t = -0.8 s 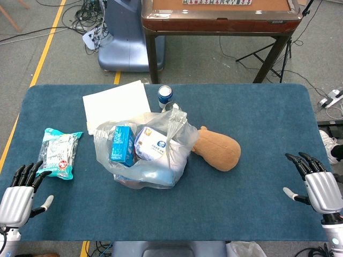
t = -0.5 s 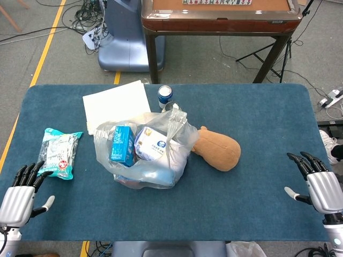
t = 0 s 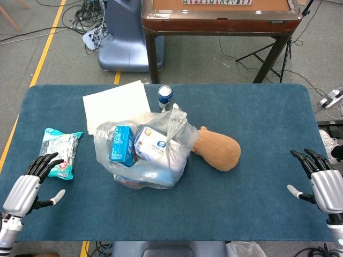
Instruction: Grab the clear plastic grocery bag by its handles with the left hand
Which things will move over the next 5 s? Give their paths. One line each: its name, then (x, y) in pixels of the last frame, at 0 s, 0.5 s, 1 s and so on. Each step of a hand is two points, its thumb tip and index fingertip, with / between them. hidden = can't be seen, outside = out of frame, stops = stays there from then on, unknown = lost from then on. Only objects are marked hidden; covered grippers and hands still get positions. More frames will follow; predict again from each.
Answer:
clear plastic grocery bag: (146, 150) (146, 150) (149, 150) (151, 149) (152, 149) (152, 149) (153, 149) (156, 149) (162, 151) (169, 156) (171, 158)
left hand: (64, 190)/(63, 161) (86, 185)/(89, 150) (107, 181)/(108, 145) (125, 175)/(125, 138) (134, 179)/(148, 144) (145, 164)/(157, 137) (157, 148)/(171, 131) (169, 135)/(187, 130) (178, 125)/(200, 127) (189, 138)/(200, 148) (192, 147)/(184, 164)
right hand: (288, 186)/(290, 151) (289, 186)/(292, 151) (291, 187)/(294, 152) (292, 188)/(296, 153) (293, 188)/(296, 154) (294, 188)/(299, 154) (296, 189)/(301, 154) (298, 189)/(303, 155) stops

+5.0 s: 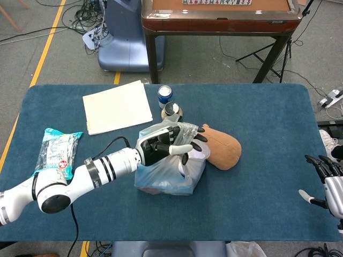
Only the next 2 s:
left hand: (192, 147)/(184, 164) (186, 150)/(163, 160) (181, 148)/(148, 157) (176, 136)/(141, 149) (170, 125)/(136, 141)

